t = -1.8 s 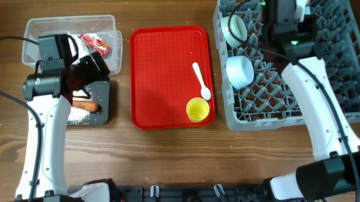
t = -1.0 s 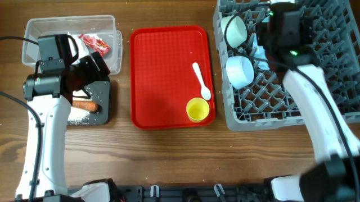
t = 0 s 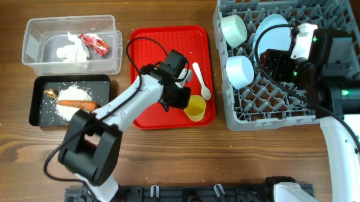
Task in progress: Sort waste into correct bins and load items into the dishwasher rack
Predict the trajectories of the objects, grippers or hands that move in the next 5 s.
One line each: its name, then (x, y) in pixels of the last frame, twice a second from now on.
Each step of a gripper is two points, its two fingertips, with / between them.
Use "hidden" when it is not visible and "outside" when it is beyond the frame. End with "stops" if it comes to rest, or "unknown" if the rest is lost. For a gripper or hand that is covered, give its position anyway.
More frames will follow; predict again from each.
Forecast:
yellow cup: (195, 108) (176, 65) (172, 62) (180, 54) (263, 89) (266, 104) (261, 107) stops
white plastic spoon: (202, 82) (202, 82) (202, 82) (202, 82) (202, 82) (202, 82) (202, 82) (215, 79) (232, 75) (249, 72) (270, 79)
robot's left gripper: (181, 103)/(188, 104) (174, 68)/(174, 68) (173, 64)/(173, 64) (174, 65)/(172, 63) (147, 68)/(166, 62) (135, 68)/(158, 61) (135, 68)/(157, 61) (116, 71)/(142, 64) (114, 72)/(140, 64) stops
robot's right gripper: (261, 57)/(292, 59) (225, 52)/(243, 48) (183, 70)/(185, 58) (188, 62)/(190, 53) (269, 83)/(286, 89) (259, 97)/(277, 101) (237, 66)/(266, 69) (193, 78)/(208, 75) (198, 82)/(200, 82) (247, 57)/(249, 57) (266, 69)/(294, 69)

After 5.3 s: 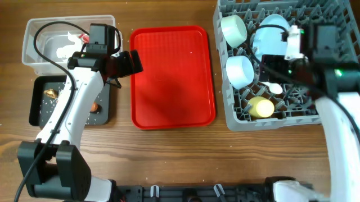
robot's left gripper: (113, 72)/(139, 64) (113, 72)/(139, 64) (113, 72)/(139, 64) (113, 72)/(139, 64) (113, 72)/(139, 64) (103, 70)/(131, 63) (83, 80)/(112, 74) (93, 101)/(123, 102) (96, 107)/(125, 107) stops
robot's right gripper: (260, 67)/(291, 68) (260, 62)/(292, 64) (256, 69)/(288, 65) (247, 103)/(273, 100) (240, 109)/(267, 102) stops

